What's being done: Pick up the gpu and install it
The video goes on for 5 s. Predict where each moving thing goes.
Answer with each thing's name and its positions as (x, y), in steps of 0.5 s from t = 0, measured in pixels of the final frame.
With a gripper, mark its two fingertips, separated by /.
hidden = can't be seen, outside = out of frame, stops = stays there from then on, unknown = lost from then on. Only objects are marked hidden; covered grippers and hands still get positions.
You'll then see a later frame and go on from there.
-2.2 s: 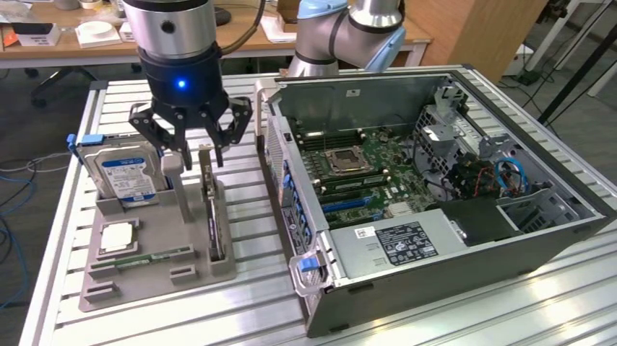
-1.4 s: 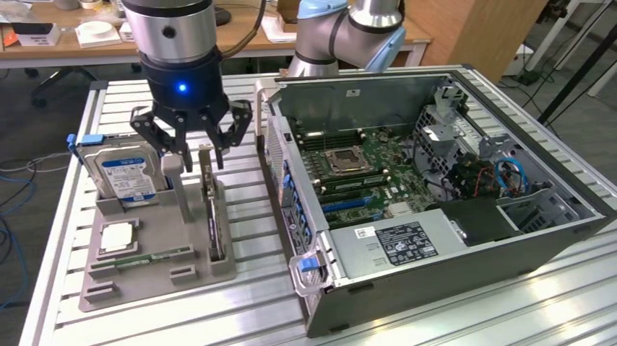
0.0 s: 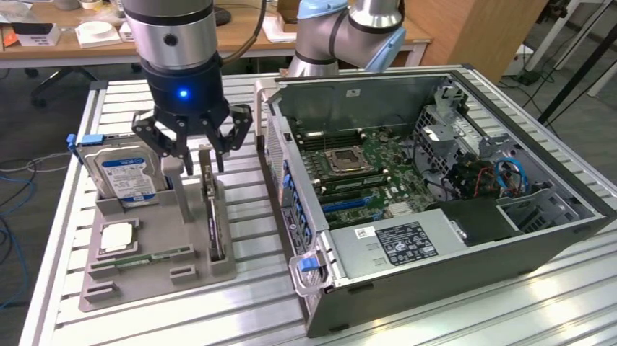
black two-finger gripper: (190, 174)/(221, 171) (190, 175)/(221, 172) (190, 176)/(221, 173) (190, 178)/(222, 175) (191, 180)/(222, 177) (191, 182)/(222, 180) (191, 185)/(223, 183) (191, 187)/(223, 184) stops

